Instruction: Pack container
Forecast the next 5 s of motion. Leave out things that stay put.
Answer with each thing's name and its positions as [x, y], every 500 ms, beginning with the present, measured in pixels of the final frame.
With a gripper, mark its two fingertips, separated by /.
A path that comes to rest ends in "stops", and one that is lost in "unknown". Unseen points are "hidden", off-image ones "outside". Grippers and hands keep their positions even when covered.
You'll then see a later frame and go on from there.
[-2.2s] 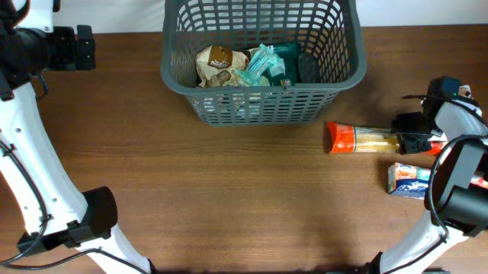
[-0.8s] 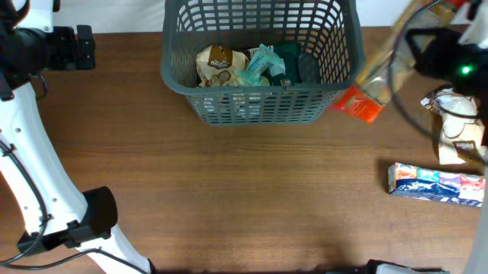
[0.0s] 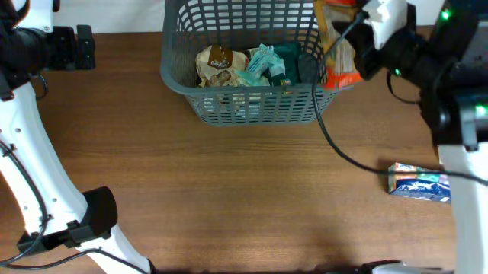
orange spaghetti packet: [335, 29] [313, 11] [292, 33] [274, 52] [273, 54] [272, 57] stops
robot's right gripper: [337, 17]/[339, 14] outside [278, 13]/[280, 11] [270, 20]/outside [369, 16]/[408, 15] [454, 76]/[476, 106] [449, 101]/[465, 128] [456, 96]/[470, 124] [449, 111]/[472, 125] [437, 117]/[465, 124] [431, 109]/[461, 112]

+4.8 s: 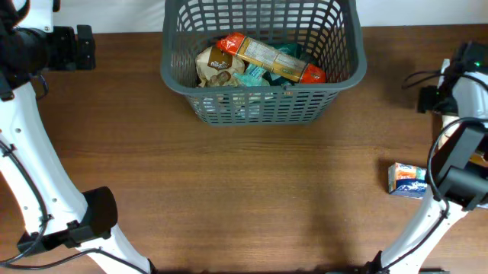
beige and brown pouch: [460, 126] [460, 126] [461, 126] [461, 125] [453, 123] [439, 118] [436, 117] [436, 119] [437, 119] stops
robot's right gripper: [425, 109]/[456, 112] [434, 109]/[464, 112] [439, 119]/[463, 121] [456, 126]/[456, 126] [445, 125]/[445, 125] [425, 116]/[425, 116] [426, 107]/[436, 113] [424, 105]/[449, 118] [414, 110]/[444, 116] [425, 113]/[453, 118] [437, 119]/[438, 119]

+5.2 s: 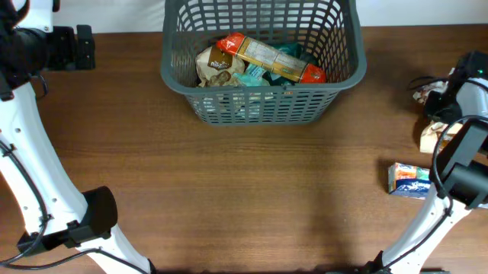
beige and brown pouch: [441, 116] [423, 106] [380, 79] [337, 52] [301, 33] [295, 48] [289, 63] [285, 72] stops
robot's right gripper: [435, 118]/[435, 118] [415, 103]/[415, 103] [461, 16]/[461, 16] outside [294, 27]/[294, 27] [277, 50]/[292, 37] [343, 1]/outside [446, 60]/[478, 83] [408, 132]/[430, 161] [416, 160]/[434, 195] [440, 164]/[451, 202]

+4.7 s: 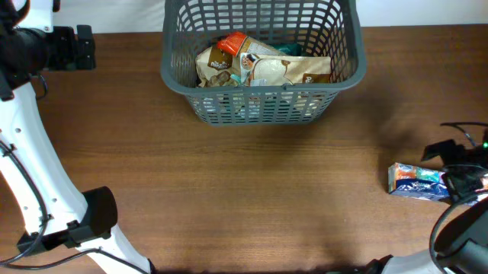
multicoloured tissue multipack: [438, 184] [438, 184] [438, 185] [444, 165] [455, 126] [402, 93] [334, 61] [287, 34] [273, 29] [265, 36] [262, 53]
robot's right gripper: [424, 162]/[440, 198] [446, 165]/[456, 202] [444, 168]/[450, 205] [438, 188]/[439, 197] [445, 133]/[445, 141] [463, 13]/[465, 17] [327, 19]/[332, 13] [293, 43]/[299, 33] [279, 26]/[283, 17] [268, 40]/[271, 31] [263, 48]/[278, 21]

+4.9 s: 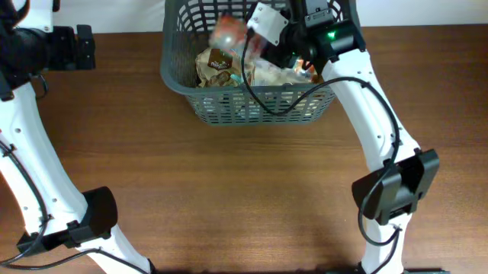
robot's left gripper: [39, 44]/[93, 45] [39, 44]/[93, 45] [39, 44]/[93, 45] [39, 44]/[93, 45] [39, 44]/[93, 45] [39, 44]/[93, 45] [39, 44]/[93, 45] [39, 44]/[93, 45] [39, 44]/[93, 45] [39, 44]/[93, 45] [30, 63]/[90, 63]
robot's right gripper: [263, 50]/[275, 25] [290, 9]/outside outside outside outside [425, 63]/outside [372, 166]/[418, 169] [357, 181]/[396, 186] stops

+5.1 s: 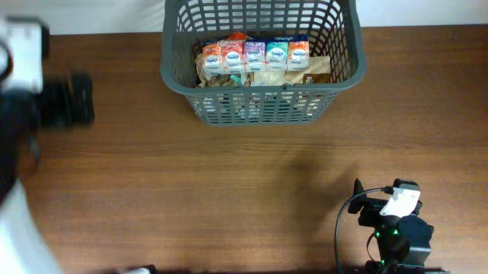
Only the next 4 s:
robot's left gripper: [25, 85]/[90, 86] [61, 80]/[125, 87] [95, 122]/[153, 128] [118, 153]/[167, 156] [129, 161]/[174, 166] [135, 166]/[178, 172] stops

